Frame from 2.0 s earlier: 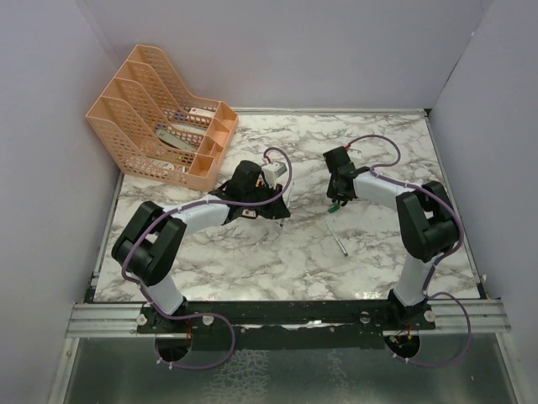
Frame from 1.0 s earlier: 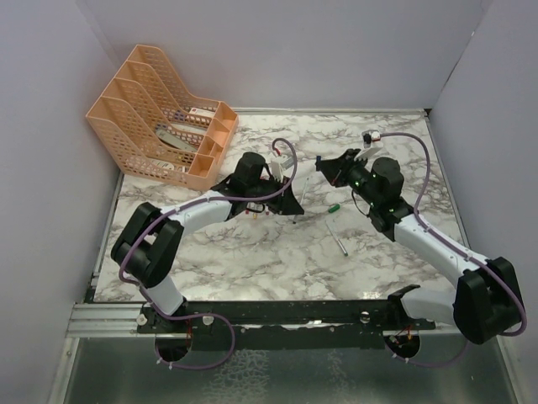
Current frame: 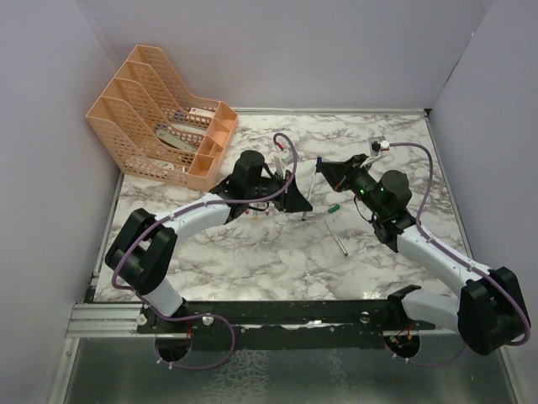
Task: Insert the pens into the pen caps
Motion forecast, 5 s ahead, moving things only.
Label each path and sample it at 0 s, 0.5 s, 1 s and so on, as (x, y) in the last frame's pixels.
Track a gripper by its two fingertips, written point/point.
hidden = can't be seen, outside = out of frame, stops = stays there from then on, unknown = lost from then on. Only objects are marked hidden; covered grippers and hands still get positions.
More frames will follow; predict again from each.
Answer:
white pen with blue tip: (310, 195) (310, 195) (310, 195) (311, 194) (310, 192) (302, 193) (282, 171) (264, 172) (238, 194) stops
blue pen cap: (319, 164) (319, 162) (317, 167) (316, 169) (313, 170) (304, 173) (281, 150) hidden hidden hidden (245, 180)
robot's left gripper: (311, 206)/(312, 207) (312, 207)/(312, 208) (312, 207)/(313, 208) (313, 204)/(314, 204) (314, 198)/(315, 198) (304, 201)/(306, 202) (277, 167)/(279, 168) (266, 183)/(268, 183) (237, 202)/(239, 202) stops
robot's right gripper: (319, 163)/(320, 163) (320, 161)/(320, 161) (317, 166)/(318, 166) (315, 168)/(316, 168) (313, 170)/(314, 170) (302, 176)/(303, 176) (289, 197)/(289, 197) (296, 178)/(297, 178) (320, 178)/(321, 179) (328, 184)/(331, 185) (326, 210)/(331, 209)

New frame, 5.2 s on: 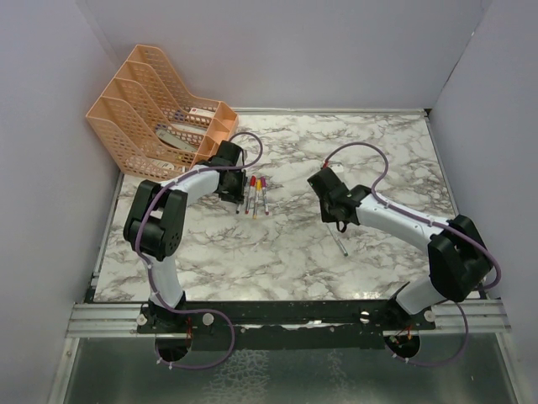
white pen with green tip: (337, 239) (337, 239) (337, 239) (332, 239) (318, 220) (300, 189) (294, 178) (290, 178) (290, 178) (286, 183) (278, 195)
robot's left gripper: (237, 201)/(242, 202) (237, 201)/(242, 202) (236, 197)/(243, 197) (234, 190)/(240, 190) (234, 191)/(241, 192) (256, 191)/(262, 192) (279, 184)/(282, 186) (289, 190)/(293, 192) (294, 187)/(296, 189) (294, 191)/(295, 191) (278, 206)/(279, 206)
robot's right gripper: (328, 215)/(332, 214) (331, 227)/(337, 227) (329, 233)/(338, 232) (328, 232)/(330, 232) (312, 222)/(313, 222) (298, 180)/(299, 180) (294, 169)/(295, 169) (291, 168)/(292, 168) (289, 171)/(290, 171) (296, 170)/(301, 170) (321, 186)/(329, 188)

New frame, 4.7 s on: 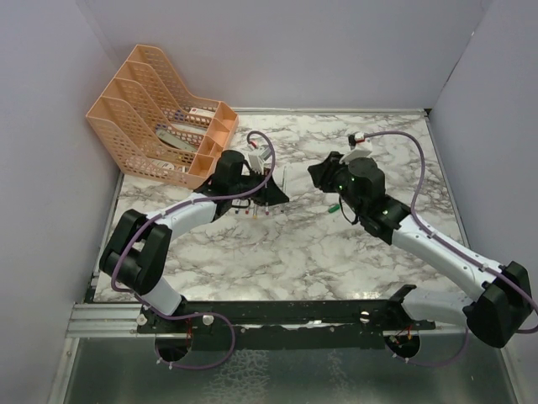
white pen with green tip: (283, 186) (274, 200) (275, 199) (276, 198) (277, 197) (279, 197) (287, 200) (295, 201) (302, 198) (308, 195) (311, 195)
green pen cap: (334, 208) hidden hidden (334, 208) (334, 208) (332, 204) (326, 182) (320, 166) stops
robot's left gripper: (288, 198)/(288, 199) (276, 208)/(277, 209) (277, 206)/(278, 206) (278, 206)/(279, 206) (279, 206)/(279, 206) (279, 206)/(280, 206) (284, 210)/(285, 210) (299, 211)/(299, 212) (309, 209)/(310, 209) stops
robot's right gripper: (310, 167)/(316, 168) (326, 207)/(335, 210) (335, 206)/(345, 211) (329, 203)/(340, 208) (331, 204)/(341, 209) (333, 206)/(334, 206) (326, 194)/(327, 195) (322, 162)/(323, 162) (318, 160)/(319, 160) (317, 163)/(318, 163) (317, 166)/(318, 166)

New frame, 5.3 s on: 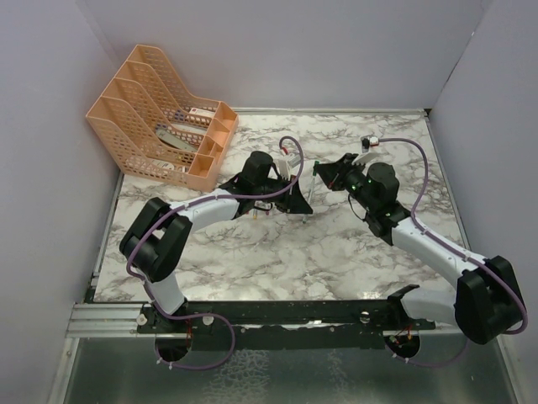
white pen with green tip: (310, 195) (310, 195) (310, 196) (309, 196) (308, 197) (297, 192) (283, 184) (275, 187) (274, 193) (280, 199) (285, 199)
green pen cap: (315, 168) (315, 168) (314, 170) (312, 173) (310, 177) (298, 173) (283, 166) (276, 169) (276, 176) (282, 183) (287, 183)
robot's left gripper: (311, 210)/(312, 210) (312, 210)/(312, 210) (312, 209)/(313, 210) (312, 209)/(313, 209) (312, 206)/(312, 206) (301, 196)/(302, 196) (288, 187)/(288, 187) (273, 203)/(274, 203) (276, 205)/(277, 205) (278, 204)/(282, 204) (278, 204)/(283, 203)
robot's right gripper: (316, 166)/(317, 166) (316, 165)/(317, 165) (316, 167)/(317, 167) (313, 173)/(314, 173) (311, 177)/(312, 177) (299, 181)/(300, 181) (292, 190)/(293, 190) (306, 177)/(307, 177) (311, 182)/(312, 182) stops

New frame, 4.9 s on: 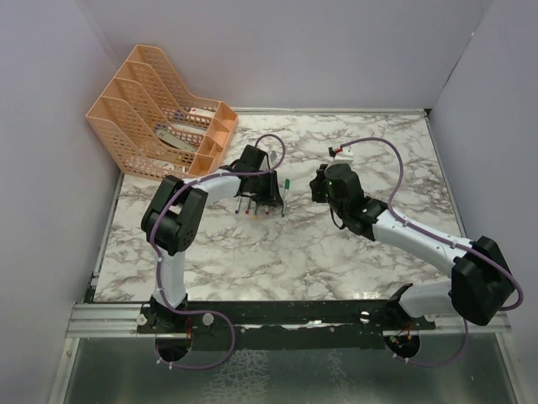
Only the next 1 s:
robot's left gripper: (278, 204)/(282, 204) (273, 183)/(282, 183) (212, 173)/(223, 171)
robot's right gripper: (311, 182)/(312, 182) (327, 179)/(334, 180) (380, 170)/(390, 175)

